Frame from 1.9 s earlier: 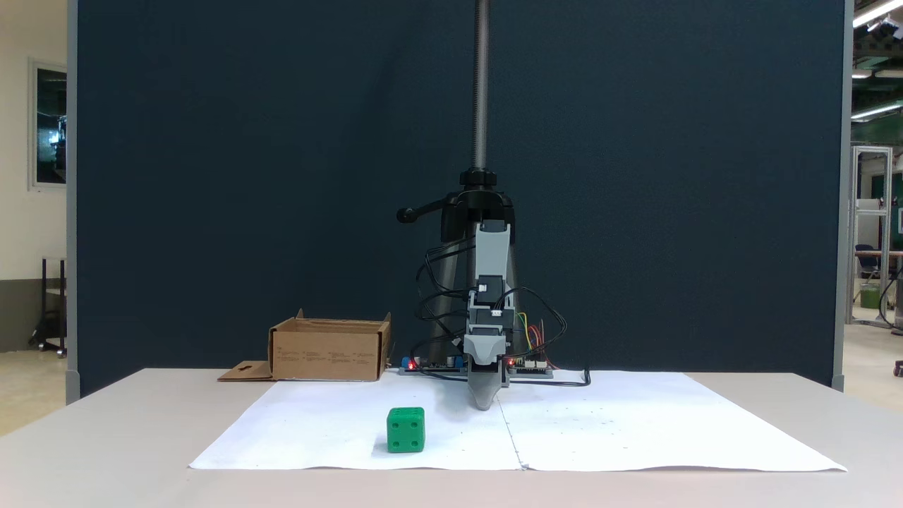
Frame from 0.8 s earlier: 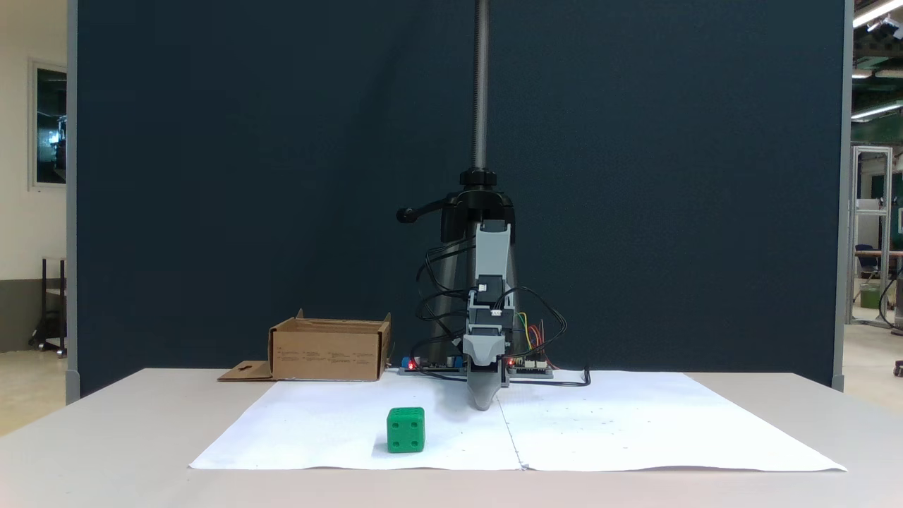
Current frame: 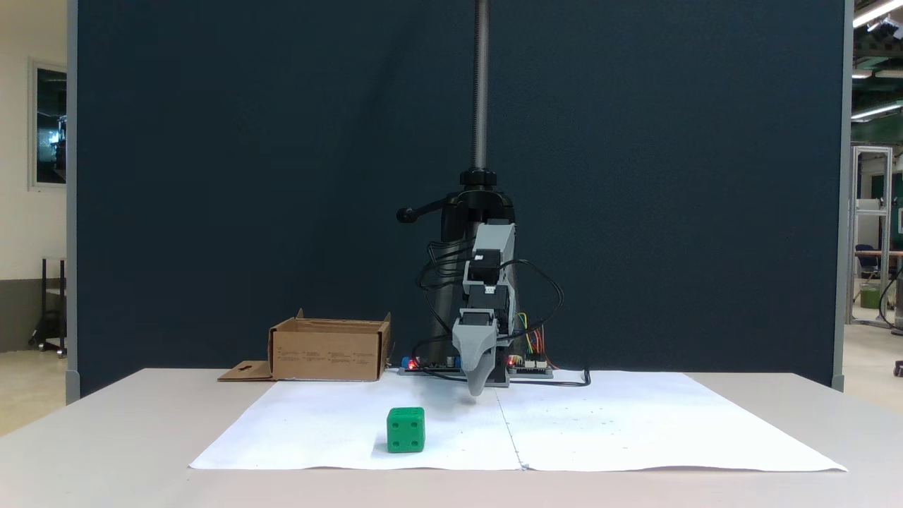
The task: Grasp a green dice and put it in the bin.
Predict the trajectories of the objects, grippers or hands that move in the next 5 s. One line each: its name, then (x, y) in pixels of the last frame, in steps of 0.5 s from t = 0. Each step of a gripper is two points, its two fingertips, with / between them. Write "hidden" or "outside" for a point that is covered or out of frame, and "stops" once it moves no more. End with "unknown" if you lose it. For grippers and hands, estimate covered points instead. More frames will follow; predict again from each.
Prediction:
gripper: (472, 364)/(477, 383) (459, 363)/(467, 365) (449, 360)/(452, 363) (443, 363)/(443, 368) (405, 396)/(409, 396) (393, 418)/(398, 415) (398, 430)/(401, 425) (404, 445)/(406, 437) (398, 453)/(401, 444) (394, 457)/(396, 447) (392, 461)/(394, 453)

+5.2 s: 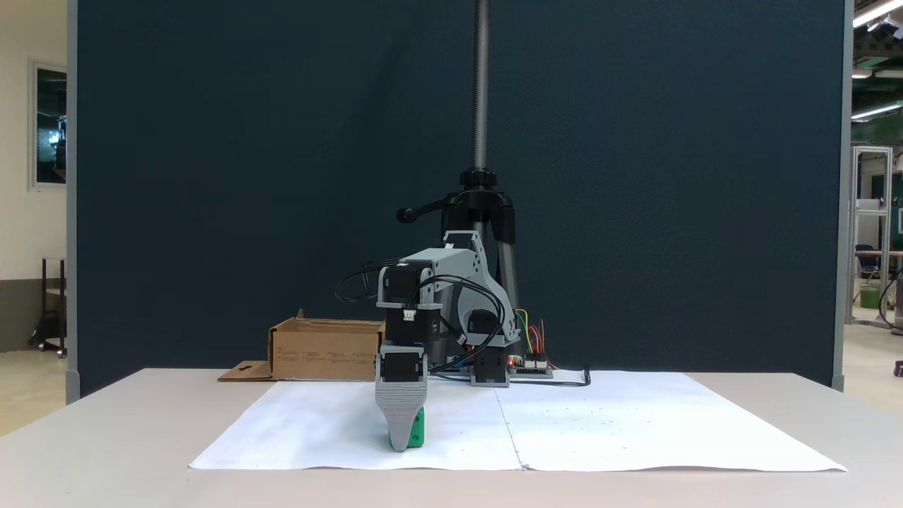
green dice: (406, 428) (402, 426) (363, 313) (314, 286) (303, 285) (320, 299) (330, 316) hidden hidden hidden hidden
gripper: (393, 461)/(394, 455) (386, 452)/(388, 448) (328, 311)/(335, 320) (263, 273)/(279, 284) (261, 271)/(279, 281) (287, 294)/(305, 300) (288, 311)/(311, 318) (277, 307)/(309, 317) (276, 229)/(300, 252) (330, 214)/(348, 248) (459, 275)/(466, 303)

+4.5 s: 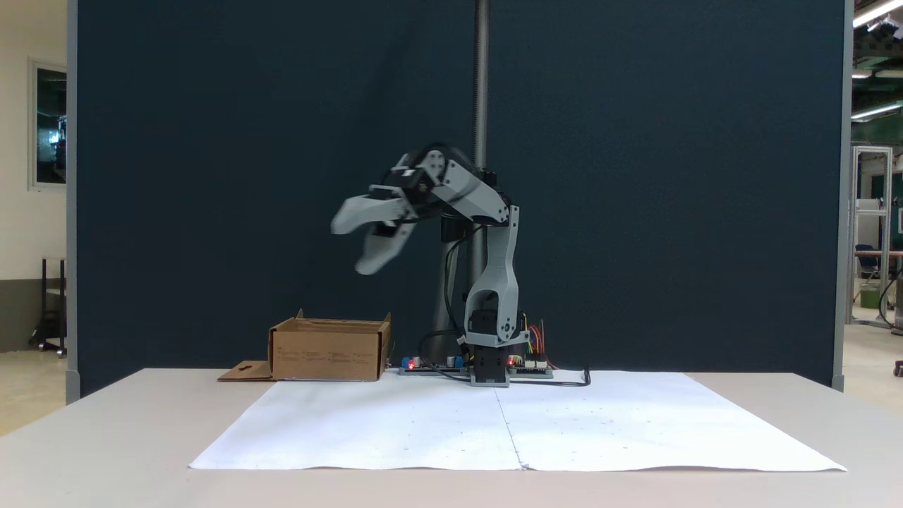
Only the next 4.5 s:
gripper: (330, 214)/(348, 248) (459, 275)/(466, 303) (491, 292)/(492, 327) (493, 278)/(494, 321) (501, 297)/(501, 341) (504, 277)/(504, 322) (501, 269)/(502, 315) stops

